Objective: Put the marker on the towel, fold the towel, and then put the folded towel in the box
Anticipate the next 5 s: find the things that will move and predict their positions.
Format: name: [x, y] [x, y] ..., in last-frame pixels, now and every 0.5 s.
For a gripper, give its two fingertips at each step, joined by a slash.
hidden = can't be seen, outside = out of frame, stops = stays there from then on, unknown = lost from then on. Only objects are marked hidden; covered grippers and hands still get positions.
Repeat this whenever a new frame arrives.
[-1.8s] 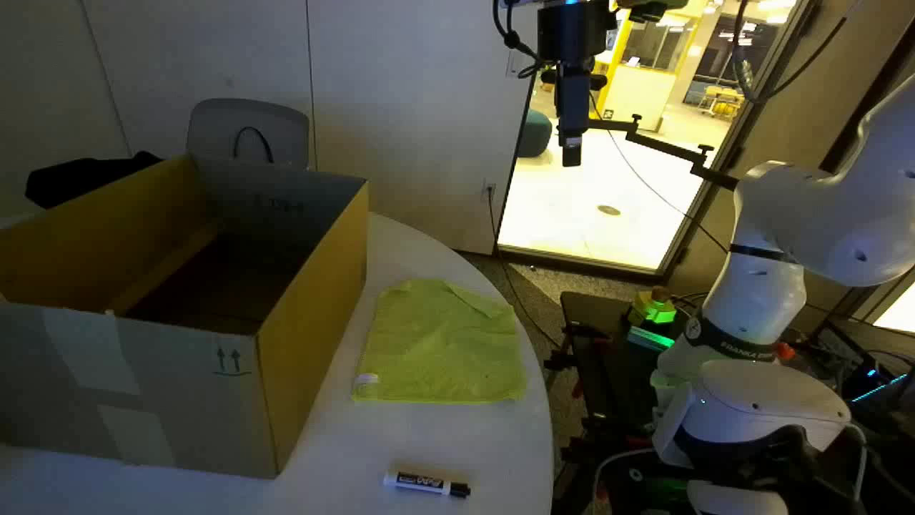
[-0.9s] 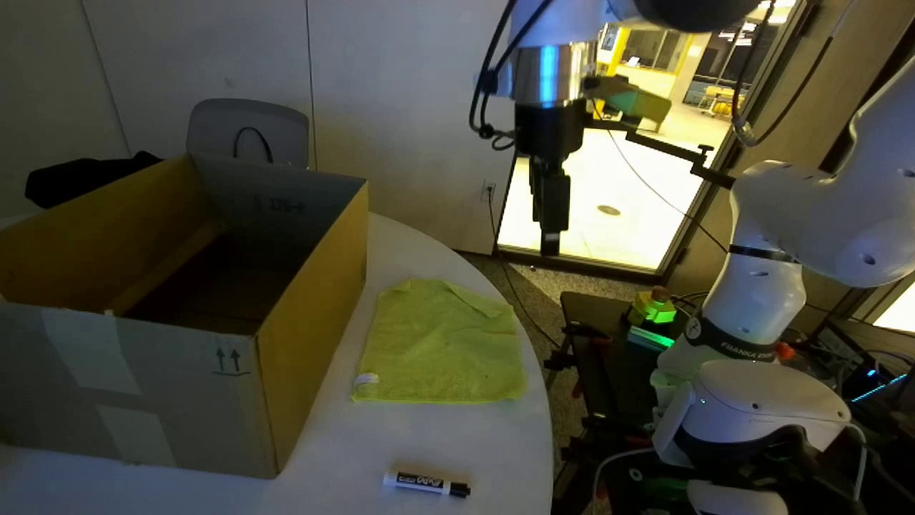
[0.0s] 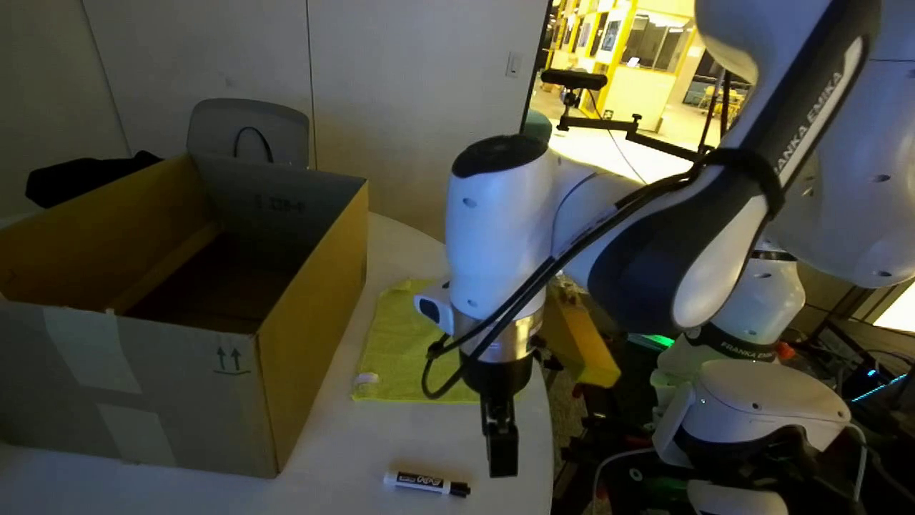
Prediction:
white marker with black cap: [426, 485] [426, 485] [426, 485] [426, 485] [427, 484] [428, 480] [430, 461] [431, 420] [444, 349] [457, 334] [460, 343]
gripper: [489, 404]/[498, 468] [449, 443]/[449, 511] [447, 462]/outside [445, 465]/outside [431, 457]/outside [424, 468]/[422, 502] [426, 475]/[426, 481] [427, 432]/[426, 437] [442, 349]/[441, 352] [457, 336]/[456, 339] [466, 339]/[460, 356]

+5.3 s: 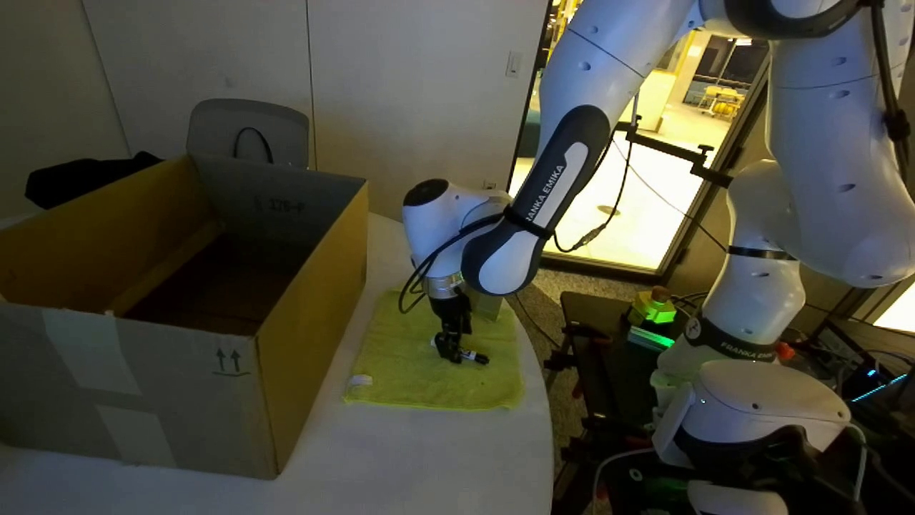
yellow towel: [437, 352] [437, 352] [437, 352] [437, 352] [436, 357] [436, 362] [439, 362] [444, 349] [447, 344] stops
gripper: [466, 333]/[457, 359] [450, 329]/[440, 367] [449, 365]/[442, 410] [453, 378]/[452, 420] [453, 384]/[454, 415] [452, 397]/[454, 413] [455, 393]/[455, 397] [464, 351]/[464, 355] [482, 327]/[481, 331] [490, 327]/[485, 339] [489, 298]/[474, 323]

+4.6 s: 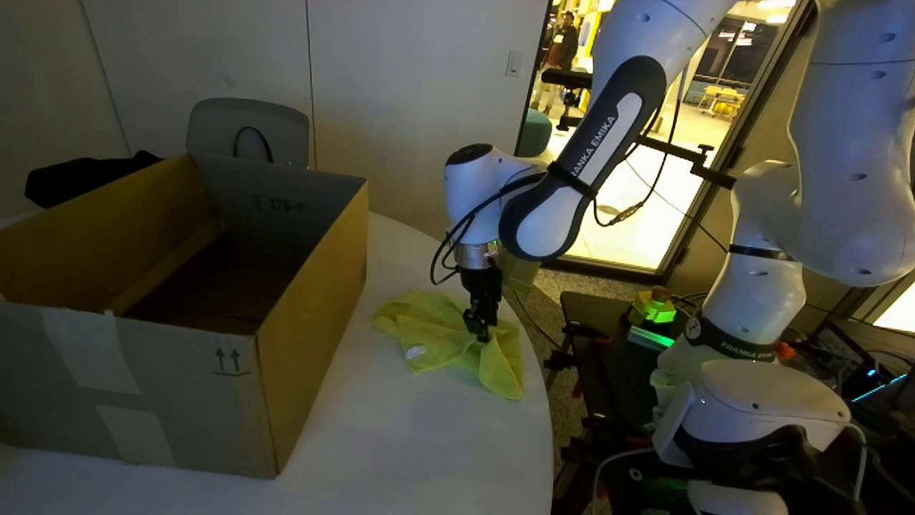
yellow towel: [452, 340] [452, 340] [452, 340] [452, 340] [452, 336] [453, 329] [452, 321] [442, 317] [443, 333] [448, 344] [448, 345]
gripper: [491, 324]/[484, 340] [489, 290]/[473, 316] [495, 278]/[483, 301] [481, 292]/[475, 316] [470, 304]/[466, 327] [468, 308]/[465, 321] [461, 309]/[461, 311] [445, 290]/[445, 290] [447, 327]/[447, 327] [458, 364]/[461, 373] [449, 338]/[459, 369]

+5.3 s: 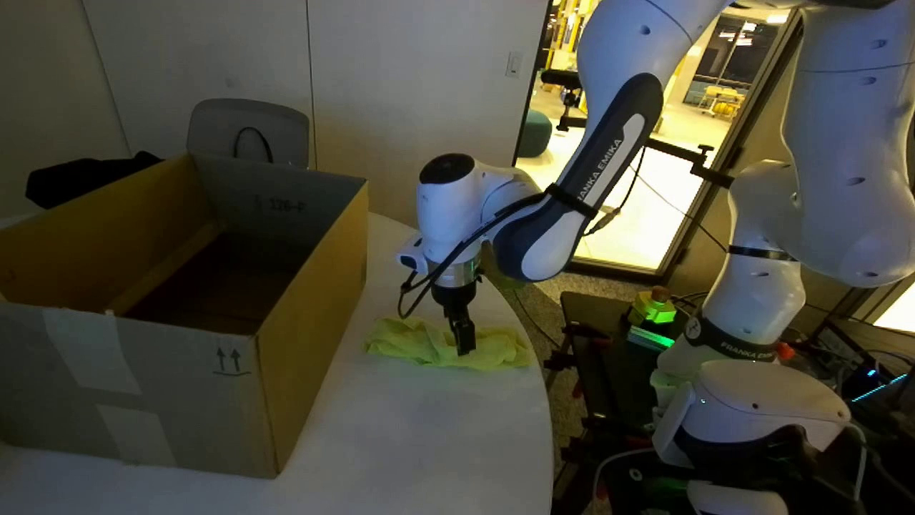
yellow towel: [448, 345] [446, 345] [447, 344] [449, 341] [447, 312] [446, 282] [408, 215] [345, 169] [295, 188] [275, 253] [257, 309]
gripper: [449, 317]/[462, 352] [449, 317]/[466, 349] [452, 336]/[469, 367] [455, 339]/[465, 360] [461, 324]/[465, 334] [453, 275]/[456, 285] [406, 193]/[404, 202] [342, 133]/[333, 142] [284, 149]/[270, 156] [268, 184]/[248, 193] [289, 182]/[247, 205]

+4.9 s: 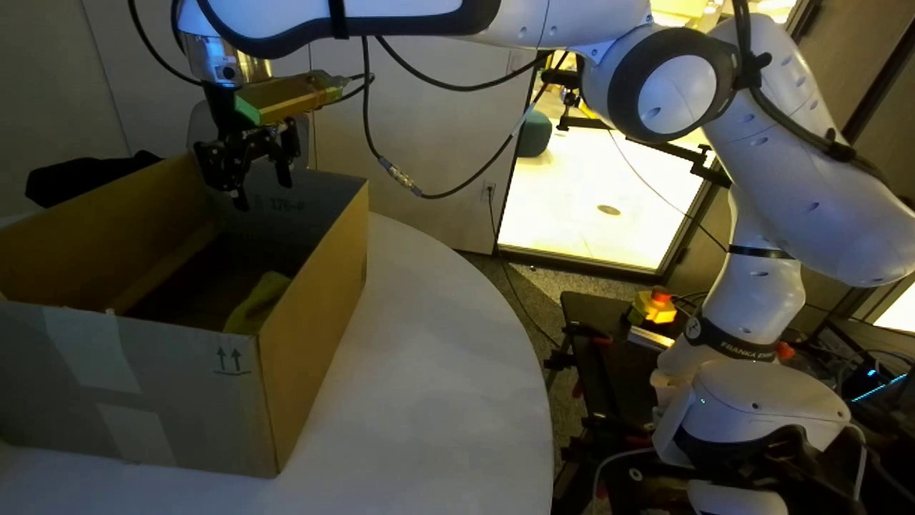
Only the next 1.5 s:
gripper: [286, 185]/[247, 206] [310, 150]/[273, 175] [363, 83]/[336, 101] [421, 70]/[398, 81]

